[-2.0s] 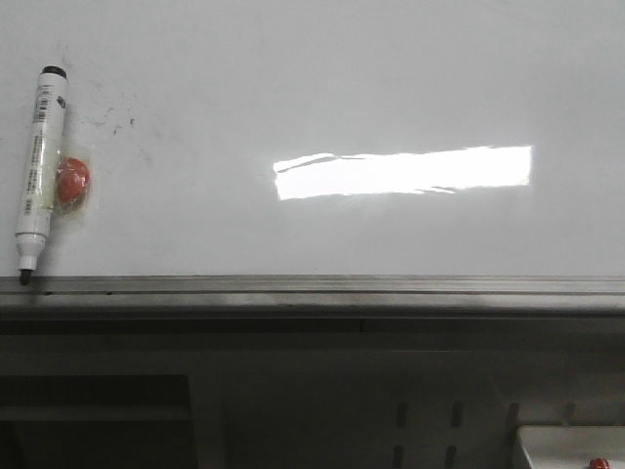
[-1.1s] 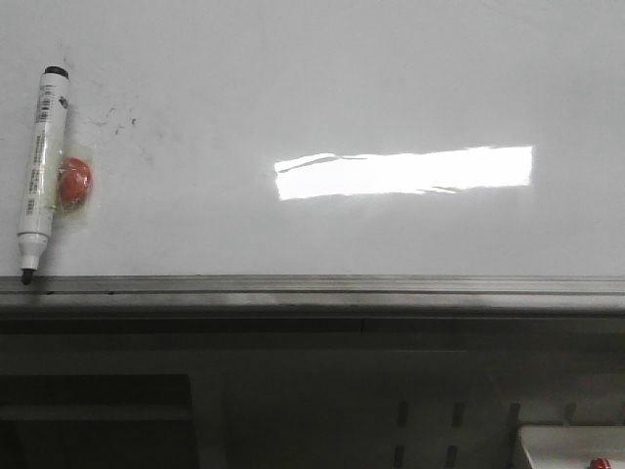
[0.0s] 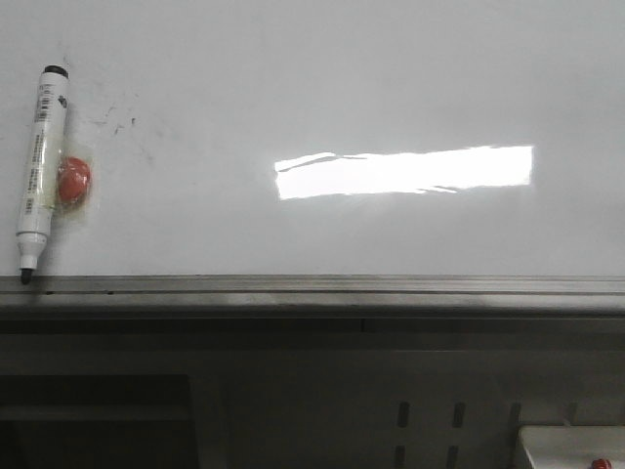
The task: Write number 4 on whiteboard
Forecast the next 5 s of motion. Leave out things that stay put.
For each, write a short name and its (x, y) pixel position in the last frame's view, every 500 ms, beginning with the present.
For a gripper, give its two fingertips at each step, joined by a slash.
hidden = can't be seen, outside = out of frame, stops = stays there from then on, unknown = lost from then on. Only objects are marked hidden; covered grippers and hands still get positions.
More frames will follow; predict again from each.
white marker with taped red magnet: (44, 173) (44, 173) (44, 173) (44, 173) (73, 132) (103, 91) (139, 92) (160, 97) (153, 96) (156, 26) (181, 13)
left gripper: outside outside outside (63, 230)/(29, 217) (69, 217)/(37, 199) (75, 205)/(44, 181) (89, 212)/(60, 174) (98, 215)/(73, 170) (86, 189)/(72, 147) (19, 110)/(0, 96) outside
right gripper: outside outside outside outside outside outside (130, 51)/(267, 52) (119, 69)/(233, 65) (152, 80)/(199, 77) (156, 17)/(202, 15) outside

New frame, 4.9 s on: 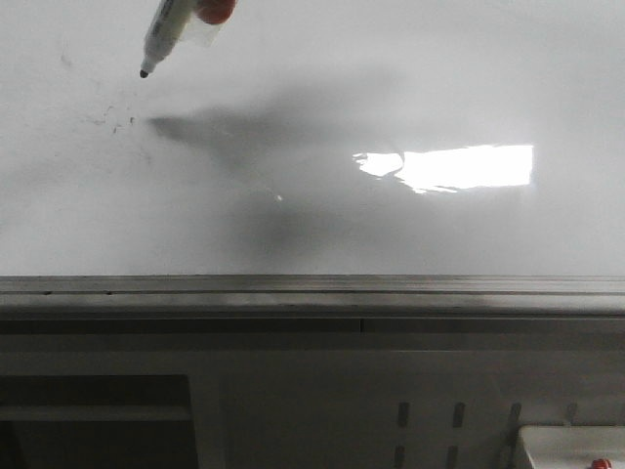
white marker with taped red magnet: (185, 0) (182, 54) (230, 65) (228, 34) (209, 13) (204, 68) (194, 134) (84, 89) (64, 64) (70, 62) (21, 100)
left gripper: outside outside outside outside outside outside outside (103, 158)/(54, 88) (95, 148)/(54, 96) (93, 148)/(56, 104) (42, 202)/(12, 181)
right gripper: outside (181, 39)/(215, 34) (232, 47)/(265, 43) outside outside (202, 64)/(238, 59) (193, 114)/(230, 107) (81, 61)/(135, 57) (65, 35)/(119, 31) (73, 33)/(124, 28) outside

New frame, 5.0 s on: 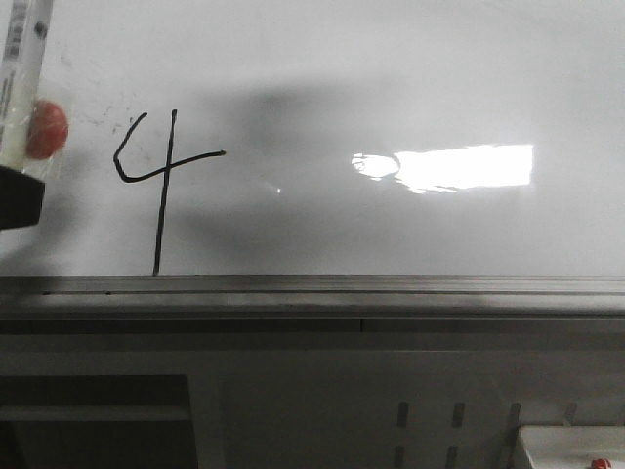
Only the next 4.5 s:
white marker with taped red magnet: (21, 100) (23, 169) (18, 171) stops
left gripper: (42, 202)/(12, 181) (50, 238)/(10, 166) (56, 185)/(20, 152) outside outside outside outside outside outside outside

